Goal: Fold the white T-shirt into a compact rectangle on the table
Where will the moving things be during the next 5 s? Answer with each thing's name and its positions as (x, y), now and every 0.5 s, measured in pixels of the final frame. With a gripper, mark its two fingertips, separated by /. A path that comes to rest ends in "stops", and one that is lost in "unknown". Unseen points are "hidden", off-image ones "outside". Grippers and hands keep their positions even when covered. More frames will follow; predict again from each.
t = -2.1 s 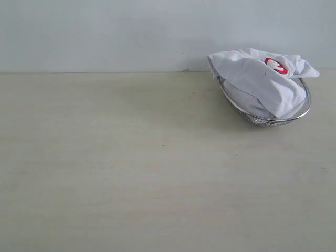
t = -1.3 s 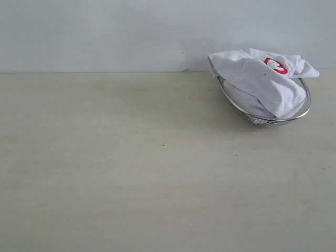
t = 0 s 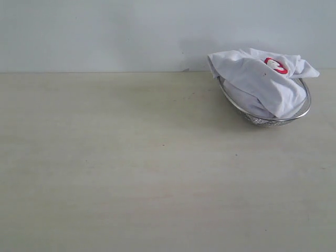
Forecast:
white T-shirt: (264, 81) (264, 81) (264, 81) (264, 81) (265, 82) (267, 70) (271, 50) (248, 32) (194, 28) (176, 38) (181, 59)
robot's right gripper: outside outside outside (252, 51)/(291, 48) (243, 84)/(282, 82) (240, 102)/(276, 101) (259, 87)/(264, 86) (247, 1)/(253, 2) outside outside outside

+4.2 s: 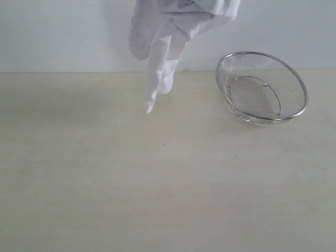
white T-shirt: (173, 26) (178, 47) (183, 67) (189, 82) (201, 74) (213, 67) (199, 102) (182, 141) (178, 151) (177, 155) (177, 155)
robot's right gripper: outside (197, 21)/(204, 19) outside (181, 96)/(187, 94) (196, 4)/(206, 2) outside (205, 38)/(216, 37) (166, 90)/(173, 86) (150, 94)/(179, 79) (200, 59)/(201, 59) (220, 92)/(220, 92)

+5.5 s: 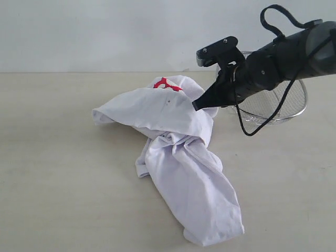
white T-shirt: (177, 155) (177, 155) (177, 155) (177, 155) (177, 155) (177, 155) (177, 155) (178, 155) (180, 153) (166, 137) (151, 141)
wire mesh basket: (262, 89) (262, 89) (280, 88) (289, 87) stops
robot's left gripper: outside outside (29, 81)/(31, 81) (51, 72)/(53, 72) (95, 110)/(97, 110) (104, 89)/(105, 88) (107, 121)/(108, 119) (113, 115)/(128, 88) (131, 101)/(134, 95) (105, 46)/(105, 45) (65, 50)/(65, 49)
robot's right gripper: (215, 99)/(215, 99) (214, 96)/(214, 96) (247, 91)/(247, 91) (248, 96)/(248, 96) (240, 115)/(240, 115) (224, 112)/(224, 112) (223, 114)/(223, 114) (222, 113)/(222, 113) (222, 112)/(222, 112) (221, 109)/(221, 109) (200, 111)/(200, 111)

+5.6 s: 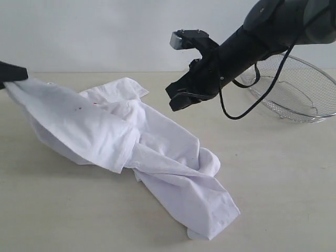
white T-shirt: (132, 146) (132, 147) (132, 148) (134, 149) (146, 151) (166, 158) (169, 166) (170, 169) stops
robot's left gripper: (26, 75)/(26, 73) (29, 127)/(30, 126) (26, 125)/(27, 123) (23, 115)/(24, 114) (29, 123)/(30, 121) (35, 124)/(36, 123) (25, 142)/(26, 140) (6, 130)/(7, 127) (66, 117)/(70, 104) (122, 143)/(123, 142) (117, 148)/(119, 147)
robot's right gripper: (171, 107)/(176, 106) (151, 127)/(169, 122) (167, 139)/(185, 132) (182, 158)/(196, 152) (232, 172)/(232, 172) (299, 186)/(299, 186) (303, 183)/(304, 183) (299, 178)/(316, 174) (281, 124)/(284, 124) (200, 69)/(200, 69) (163, 97)/(163, 97)

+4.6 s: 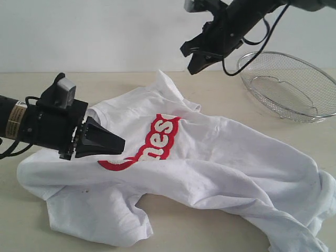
white T-shirt: (171, 169) (171, 169) (173, 167) (176, 164) (177, 163) (177, 162) (177, 161) (177, 161) (177, 160) (173, 159) (151, 157)
robot's left gripper: (125, 149)/(126, 148) (117, 148)/(118, 147) (119, 148)/(120, 147) (121, 149)/(122, 147) (117, 156)/(118, 155) (55, 119)/(57, 120) outside (103, 178)/(105, 178) (90, 194)/(92, 194) (59, 175)/(60, 175) (55, 119)/(56, 119)
robot's right gripper: (189, 71)/(189, 71) (154, 101)/(154, 101) (151, 113)/(151, 113) (184, 99)/(184, 99) (178, 95)/(178, 95) (170, 70)/(170, 70) (169, 70)/(169, 70) (167, 87)/(167, 87) (171, 102)/(171, 102) (187, 101)/(187, 101) (191, 99)/(191, 99)

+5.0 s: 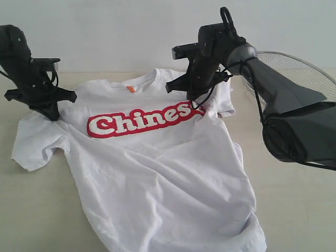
white T-shirt: (151, 157) (151, 157) (151, 157) (151, 157) (151, 157) (150, 158) (148, 159) (143, 161) (133, 162) stops
robot's left gripper: (55, 119)/(56, 119) (51, 48)/(52, 48) (96, 103)/(97, 103) (138, 203)/(140, 204) outside outside outside (78, 242)/(80, 242) (105, 207)/(107, 207) (101, 217)/(103, 217) (95, 218)/(97, 218)
robot's right gripper: (191, 99)/(191, 99) (191, 63)/(191, 63) (220, 73)/(220, 73) (231, 188)/(231, 188) (230, 208)/(230, 208) (241, 206)/(241, 206) (263, 208)/(263, 208) (261, 204)/(261, 204) (218, 230)/(237, 226) (195, 239)/(214, 234) (173, 224)/(192, 222)

